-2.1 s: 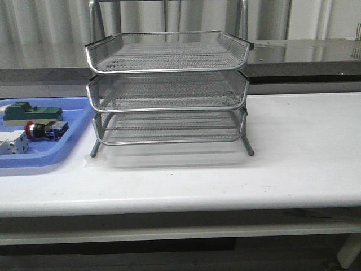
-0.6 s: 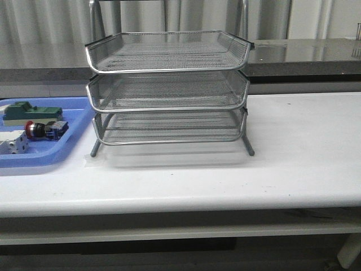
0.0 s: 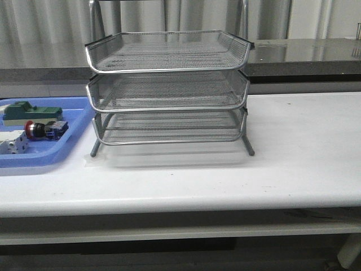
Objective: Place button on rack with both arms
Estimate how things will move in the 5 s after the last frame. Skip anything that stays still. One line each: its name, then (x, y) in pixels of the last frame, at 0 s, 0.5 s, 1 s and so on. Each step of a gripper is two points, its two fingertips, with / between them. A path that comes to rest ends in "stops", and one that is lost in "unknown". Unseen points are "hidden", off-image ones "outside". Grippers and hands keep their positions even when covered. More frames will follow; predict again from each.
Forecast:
silver wire mesh tray: (168, 92) (168, 92) (168, 92) (168, 92) (168, 92) (167, 92) (166, 92) (165, 101) (164, 112) (163, 115) (163, 115)
robot's right gripper: outside outside (314, 59)/(349, 85) (252, 70)/(276, 93) (234, 89)/(254, 110) (223, 92)/(241, 112) (228, 101)/(233, 107) (237, 123)/(242, 130) (254, 143)/(261, 150) (256, 108)/(282, 130) outside

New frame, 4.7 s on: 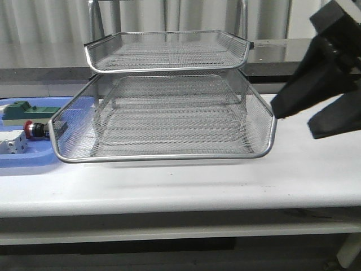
robot's right gripper: (282, 111)/(312, 130) outside outside outside outside stops

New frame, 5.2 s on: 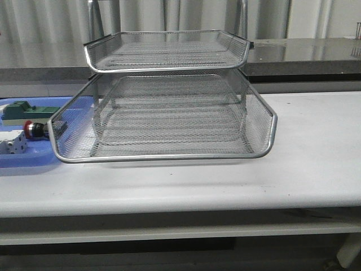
red-capped push button: (46, 130) (46, 130) (46, 130) (46, 130) (46, 130) (46, 130) (44, 121) (41, 75) (26, 31) hidden (119, 36)
robot's left gripper: outside outside/(11, 66) (24, 96)/(35, 109) (33, 118)/(42, 131) (37, 129)/(45, 142) (40, 133)/(48, 145) (43, 133)/(47, 140) (39, 83)/(46, 89) (15, 28)/(24, 33) outside (128, 51)/(136, 57)

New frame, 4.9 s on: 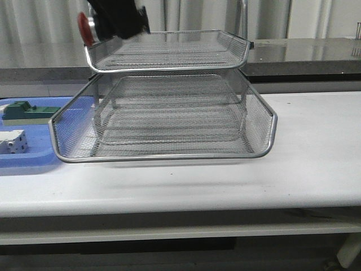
red-capped push button: (114, 25) (138, 78) (155, 114) (160, 118) stops
robot's left gripper: (112, 29)/(120, 35) (151, 104)/(158, 112) (150, 110)/(162, 125) (145, 88)/(162, 99) outside outside outside outside outside outside outside

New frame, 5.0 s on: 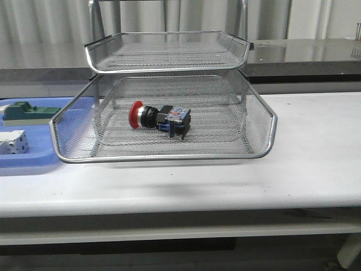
red-capped push button: (160, 118) (160, 118) (160, 118) (160, 118) (160, 118) (161, 113) (164, 101) (166, 88) stops
silver wire mesh tray: (163, 115) (163, 115) (163, 115) (163, 115) (163, 115) (164, 111) (166, 101) (168, 92) stops
robot's right gripper: outside outside outside (264, 173)/(264, 173) (177, 194)/(177, 194) (165, 181)/(165, 181) (190, 148)/(190, 148) (200, 118)/(200, 118) (207, 114)/(207, 114) (254, 78)/(254, 78) outside

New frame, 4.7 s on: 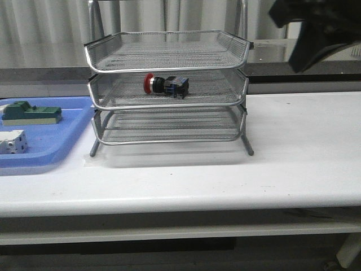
robot's right gripper: (295, 62)/(295, 62) outside outside outside outside outside outside outside stops

